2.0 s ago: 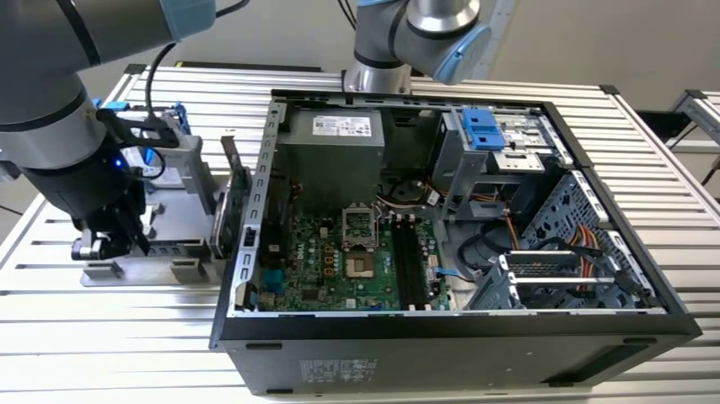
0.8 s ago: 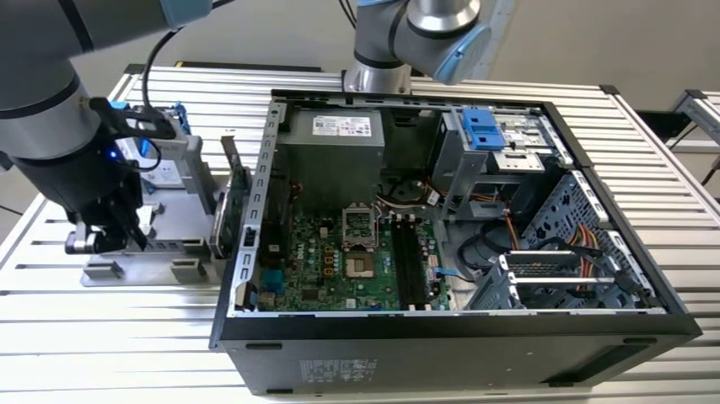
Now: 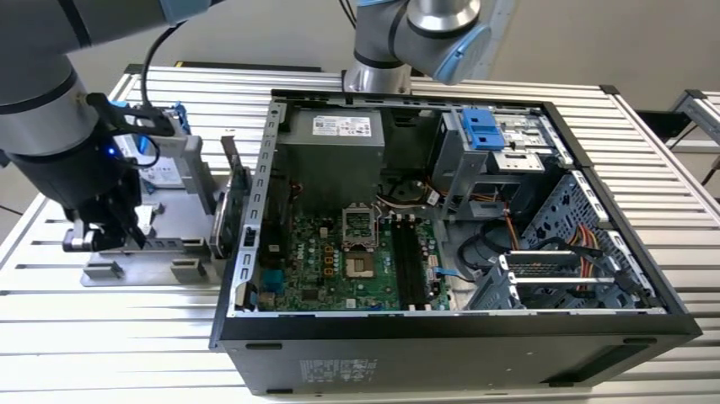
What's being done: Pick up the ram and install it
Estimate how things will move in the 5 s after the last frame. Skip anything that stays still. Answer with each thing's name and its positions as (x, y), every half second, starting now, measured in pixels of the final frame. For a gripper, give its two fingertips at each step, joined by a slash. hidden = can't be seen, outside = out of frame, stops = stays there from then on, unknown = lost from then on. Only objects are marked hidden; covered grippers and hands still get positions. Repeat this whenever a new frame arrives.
RAM stick: (127, 245) (127, 243) (126, 242) (125, 241) (125, 240) (125, 240) (125, 239) (125, 239) (124, 237) (123, 235) (120, 231)
gripper: (134, 244)/(134, 244) (133, 243)/(133, 243) (132, 242)/(132, 242) (131, 240)/(131, 240) (130, 239)/(130, 239) (130, 238)/(130, 238) (130, 238)/(130, 238) (130, 238)/(130, 238) (129, 237)/(129, 237) (127, 234)/(127, 234) (125, 230)/(125, 230)

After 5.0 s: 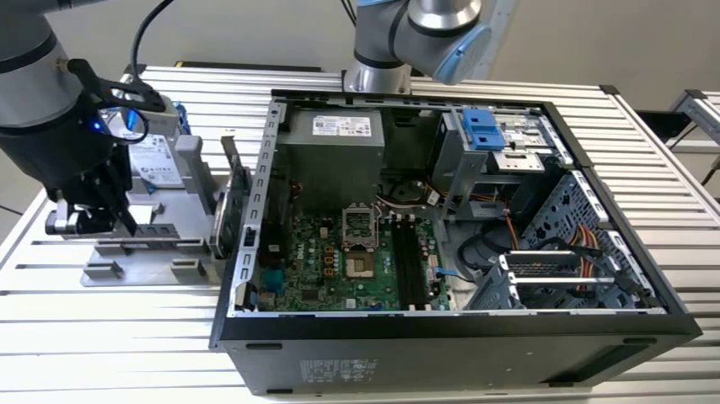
RAM stick: (120, 231) (118, 229) (117, 227) (116, 225) (114, 223) (113, 222) (111, 220) (109, 218) (108, 216) stops
gripper: (125, 230)/(125, 230) (123, 228)/(123, 228) (122, 226)/(122, 226) (120, 224)/(120, 224) (119, 222)/(119, 222) (118, 220)/(118, 220) (117, 218)/(117, 218) (116, 217)/(116, 217) (115, 215)/(115, 215) (113, 213)/(113, 213) (112, 211)/(112, 211)

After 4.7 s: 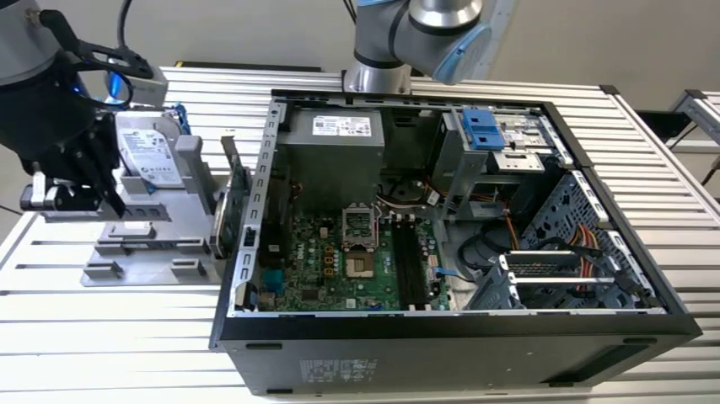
RAM stick: (106, 213) (104, 211) (102, 209) (100, 206) (98, 205) (97, 203) (95, 201) (93, 199) (92, 198) (90, 195) (88, 192)
gripper: (113, 212)/(113, 212) (111, 210)/(111, 210) (110, 207)/(110, 207) (108, 205)/(108, 205) (107, 203)/(107, 203) (106, 201)/(106, 201) (104, 199)/(104, 199) (103, 197)/(103, 197) (102, 195)/(102, 195) stops

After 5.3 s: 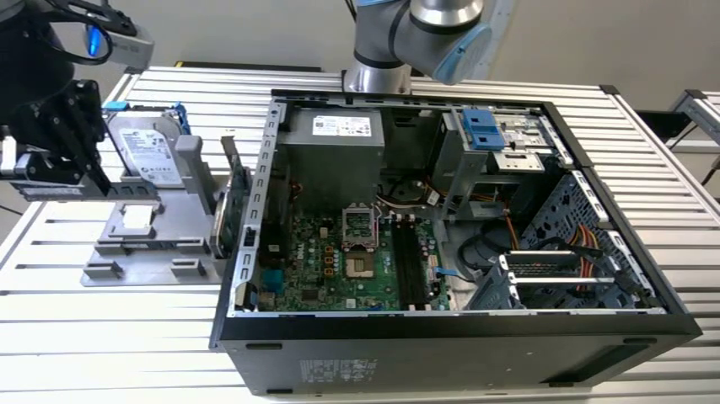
RAM stick: (87, 191) (85, 188) (83, 186) (81, 183) (78, 181) (76, 178) (74, 175) (72, 173) stops
gripper: (98, 190)/(98, 190) (97, 187)/(97, 187) (95, 185)/(95, 185) (93, 182)/(93, 182) (91, 179)/(91, 179) (89, 176)/(89, 176) (87, 173)/(87, 173) (85, 170)/(85, 170) (83, 167)/(83, 167) stops

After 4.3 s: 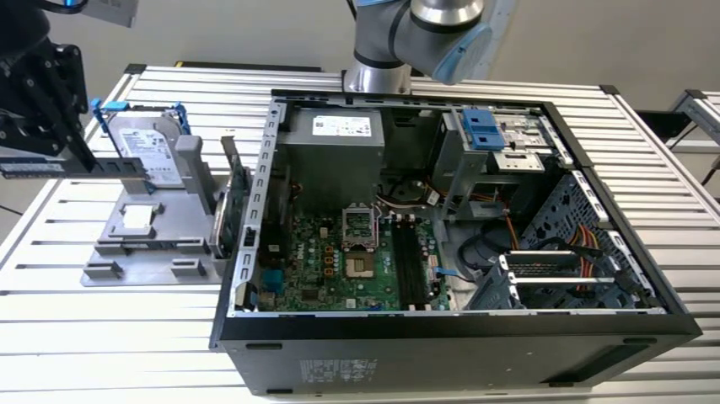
RAM stick: (70, 168) (71, 168) (73, 167) (75, 167) (76, 166) (81, 166) (88, 165) (93, 165) (98, 165) (102, 164) (107, 164)
gripper: (82, 166)/(82, 166) (81, 164)/(81, 164) (81, 164)/(81, 164) (82, 164)/(82, 164) (88, 163)/(88, 163) (94, 163)/(94, 163) (99, 163)/(99, 163) (105, 162)/(105, 162) (109, 162)/(109, 162) (114, 162)/(114, 162) (119, 162)/(119, 162)

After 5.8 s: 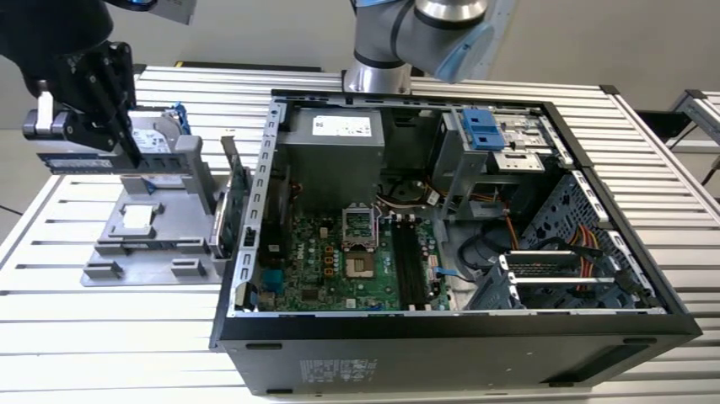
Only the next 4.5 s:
RAM stick: (116, 163) (121, 162) (127, 162) (133, 162) (138, 162) (143, 162) (147, 161) (153, 160) (159, 160) (166, 159)
gripper: (128, 161)/(128, 161) (134, 161)/(134, 161) (141, 160)/(141, 160) (146, 160)/(146, 160) (151, 160)/(151, 160) (156, 160)/(156, 160) (160, 159)/(160, 159) (166, 158)/(166, 158) (172, 157)/(172, 157) (178, 157)/(178, 157)

